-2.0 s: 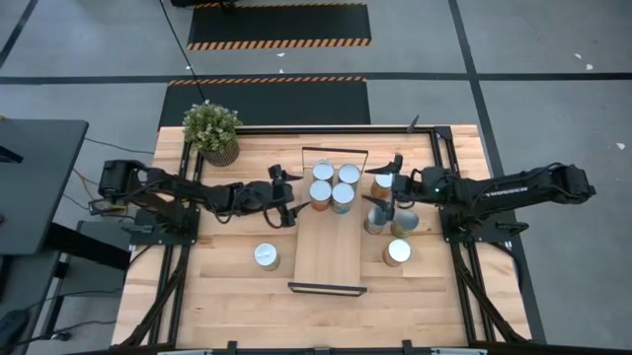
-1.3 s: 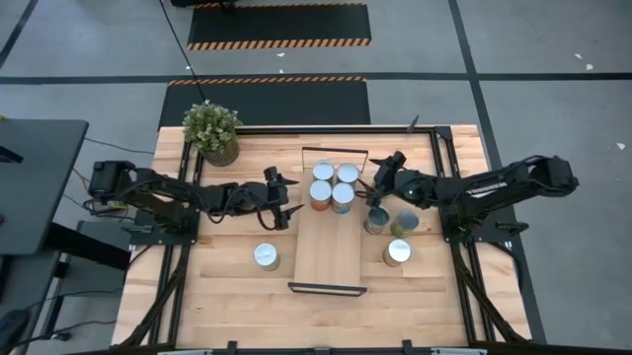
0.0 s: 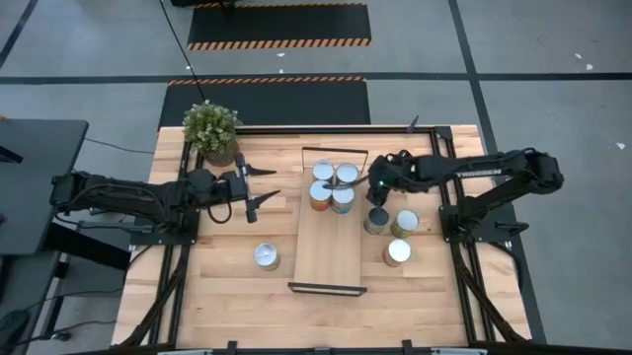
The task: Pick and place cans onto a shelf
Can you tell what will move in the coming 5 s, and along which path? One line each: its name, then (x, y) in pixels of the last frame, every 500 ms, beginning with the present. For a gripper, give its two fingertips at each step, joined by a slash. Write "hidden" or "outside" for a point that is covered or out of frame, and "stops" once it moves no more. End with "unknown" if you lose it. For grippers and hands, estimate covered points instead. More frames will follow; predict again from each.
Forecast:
orange-labelled can: hidden (381, 185) (381, 185) (383, 185) hidden hidden hidden hidden hidden hidden (330, 234)
robot's right gripper: (372, 186)/(386, 168) (378, 185)/(391, 166) (376, 187)/(389, 169) (379, 189)/(389, 173) (378, 189)/(388, 172) (360, 223)/(368, 203) (339, 242)/(347, 221) (336, 244)/(345, 222) (330, 238)/(340, 215) (329, 230)/(337, 207) (329, 216)/(340, 194)

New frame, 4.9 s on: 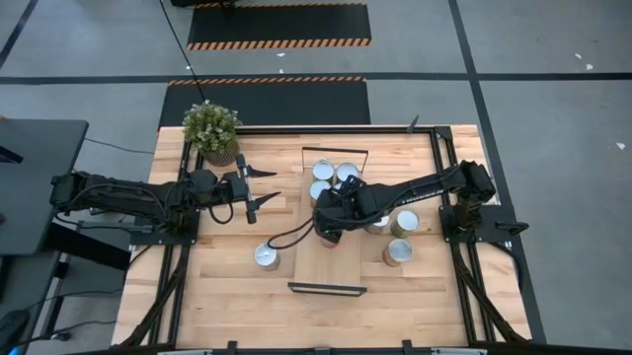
orange-labelled can: (330, 234) (329, 234) (326, 231) (322, 229) (323, 219) stops
robot's right gripper: (328, 216)/(340, 194) (337, 237)/(344, 212) (339, 233)/(345, 209) (332, 241)/(335, 216) (322, 226)/(324, 203) (327, 234)/(329, 208) (347, 223)/(353, 198) (364, 217)/(374, 194) (368, 223)/(381, 201) (364, 216)/(384, 200) (367, 218)/(386, 204)

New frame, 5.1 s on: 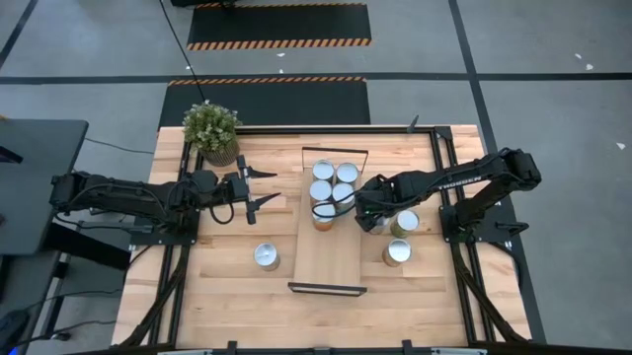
robot's right gripper: (366, 218)/(386, 204) (364, 223)/(384, 209) (369, 224)/(387, 208) (363, 224)/(381, 206) (365, 227)/(383, 210) (367, 229)/(385, 211) (369, 234)/(383, 214) (368, 233)/(381, 212) (366, 234)/(378, 212) (361, 224)/(372, 201) (359, 239)/(363, 213)

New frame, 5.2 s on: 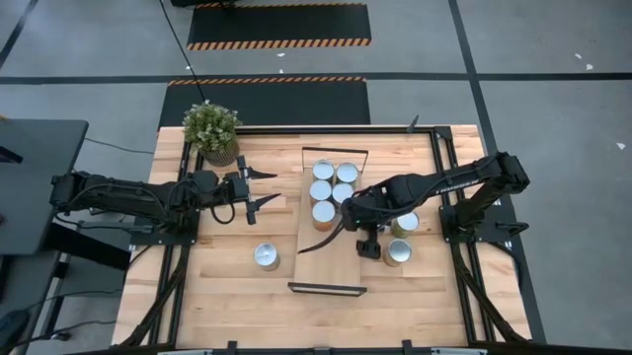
grey-labelled can: (378, 223) (378, 223) (378, 223) (379, 223) (379, 223) (379, 223) (378, 222) (368, 221) (353, 223) stops
robot's right gripper: (359, 250)/(361, 224) (355, 254)/(358, 228) (371, 229)/(382, 206) (365, 220)/(379, 199) (365, 224)/(379, 203) (373, 232)/(386, 212) (375, 233)/(384, 216) (362, 234)/(370, 213) (353, 241)/(354, 219) (350, 240)/(348, 215) (349, 237)/(347, 211)

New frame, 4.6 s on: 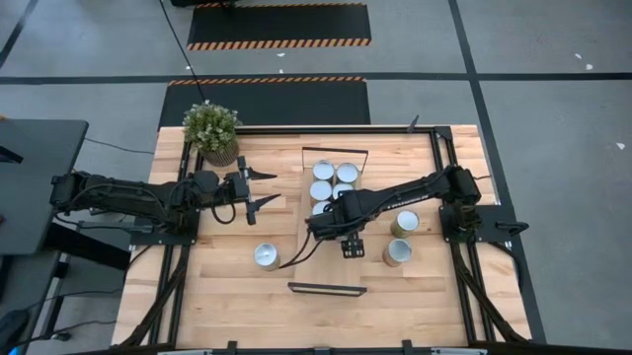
robot's right gripper: (350, 240)/(348, 215) (349, 237)/(346, 211) (350, 234)/(347, 208) (348, 234)/(345, 207) (350, 227)/(348, 200) (355, 228)/(355, 201) (374, 229)/(380, 203) (390, 227)/(405, 207) (383, 243)/(394, 220) (383, 253)/(391, 228) (389, 263)/(391, 236)

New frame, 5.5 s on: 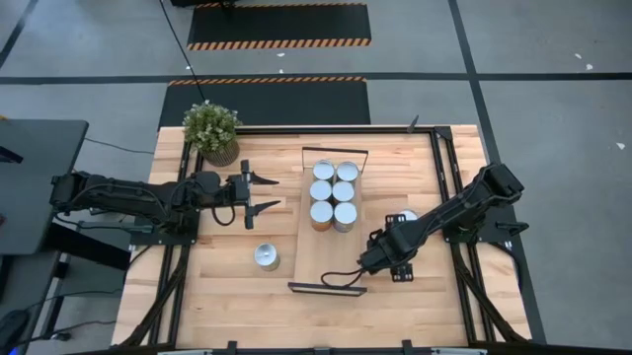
brown-labelled can: (397, 252) (380, 251) (363, 249) (348, 247) (343, 247) (340, 250) hidden hidden hidden hidden hidden
robot's right gripper: (400, 263)/(397, 237) (396, 264)/(396, 242) (365, 255)/(370, 232) (342, 258)/(350, 237) (335, 259)/(344, 237) (330, 257)/(339, 234) (335, 253)/(335, 227) (341, 253)/(343, 226) (323, 249)/(327, 223) (329, 241)/(331, 216) (338, 253)/(335, 227)

